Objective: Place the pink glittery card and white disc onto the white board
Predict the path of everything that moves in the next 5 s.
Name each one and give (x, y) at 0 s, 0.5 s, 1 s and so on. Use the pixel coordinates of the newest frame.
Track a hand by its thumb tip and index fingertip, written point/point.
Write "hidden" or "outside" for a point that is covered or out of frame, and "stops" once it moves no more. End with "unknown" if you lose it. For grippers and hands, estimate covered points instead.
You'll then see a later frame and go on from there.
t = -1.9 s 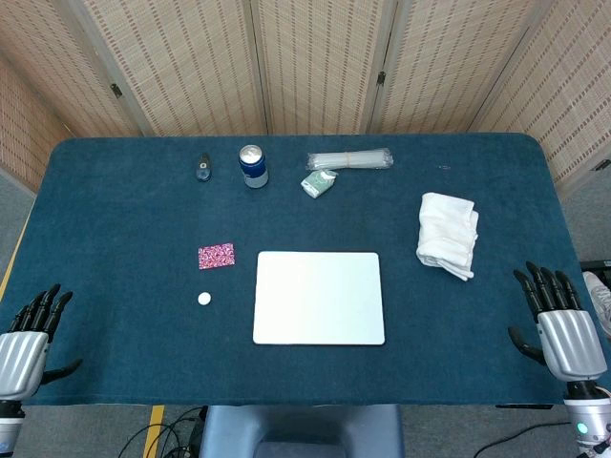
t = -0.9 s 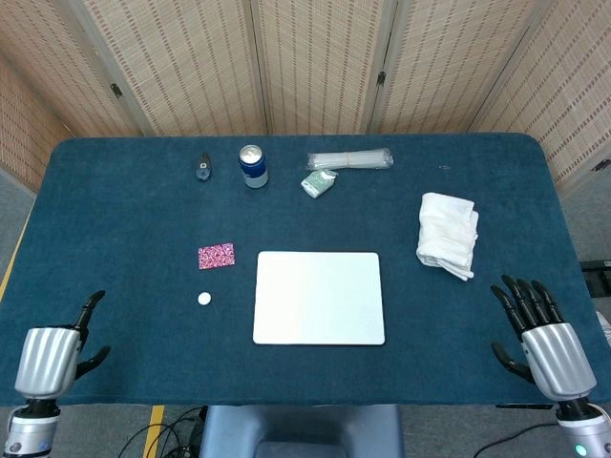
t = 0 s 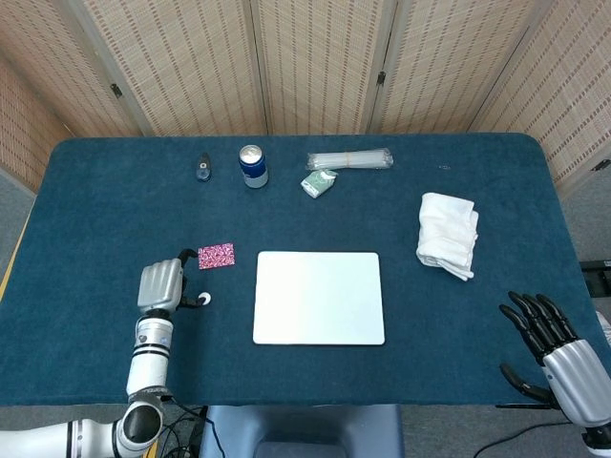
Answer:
pink glittery card: (216, 256) (216, 256) (216, 256) (216, 256) (216, 256) (216, 256) (216, 256) (218, 258) (224, 262) (257, 289) (279, 301)
left robot hand: (204, 300)/(198, 255) (210, 289)/(200, 246) (212, 284)/(205, 243) (211, 276)/(205, 238) (212, 276)/(206, 243) (215, 272)/(209, 243) (216, 271)/(211, 246) (217, 272)/(212, 248) (223, 276)/(217, 252) (257, 303)/(253, 277) (295, 315)/(292, 287)
right robot hand: (502, 364)/(500, 305) (500, 365)/(498, 306) (498, 360)/(494, 302) (495, 355)/(489, 297) (494, 350)/(489, 292) (495, 349)/(490, 290) (496, 348)/(492, 289) (496, 347)/(492, 288) (492, 354)/(486, 294) (513, 375)/(513, 316) (528, 387)/(533, 328)

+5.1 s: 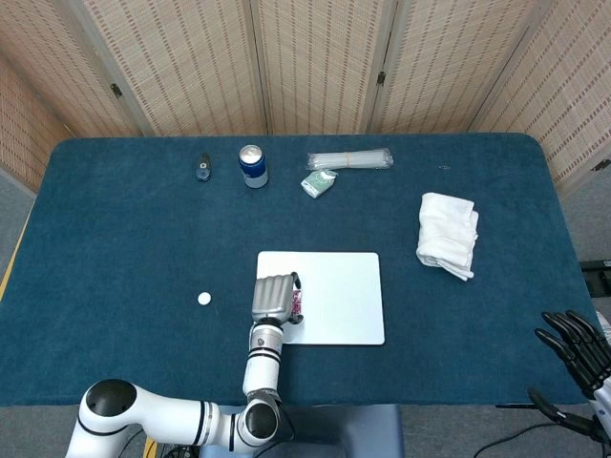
small white disc: (204, 299) (204, 299) hidden (204, 299) (204, 299) (204, 299) (203, 299) (204, 300) (227, 302) (273, 305) (283, 301)
left robot hand: (303, 317)/(300, 288) (294, 319)/(292, 285) (224, 326)/(222, 299) (212, 313)/(209, 290) (208, 308)/(206, 286) (210, 308)/(208, 289) (209, 307)/(206, 292) (210, 308)/(207, 293) (233, 310)/(230, 295) (278, 313)/(277, 297) (284, 311)/(287, 294)
right robot hand: (530, 389)/(536, 330) (523, 384)/(527, 325) (507, 393)/(504, 338) (501, 386)/(495, 330) (498, 381)/(491, 324) (499, 379)/(494, 322) (501, 380)/(496, 323) (501, 380)/(496, 323) (505, 383)/(503, 326) (518, 388)/(521, 330) (529, 388)/(533, 329)

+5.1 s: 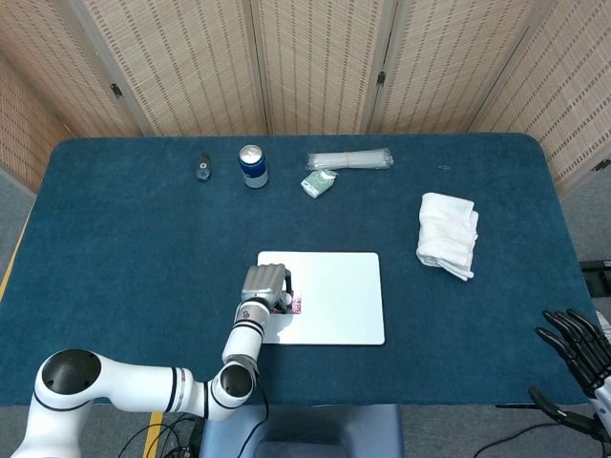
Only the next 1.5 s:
left robot hand: (285, 310)/(289, 293) (288, 310)/(288, 294) (285, 317)/(289, 289) (194, 344)/(197, 288)
right robot hand: (531, 387)/(536, 329) (532, 388)/(537, 330) (527, 386)/(531, 327) (511, 365)/(510, 307)

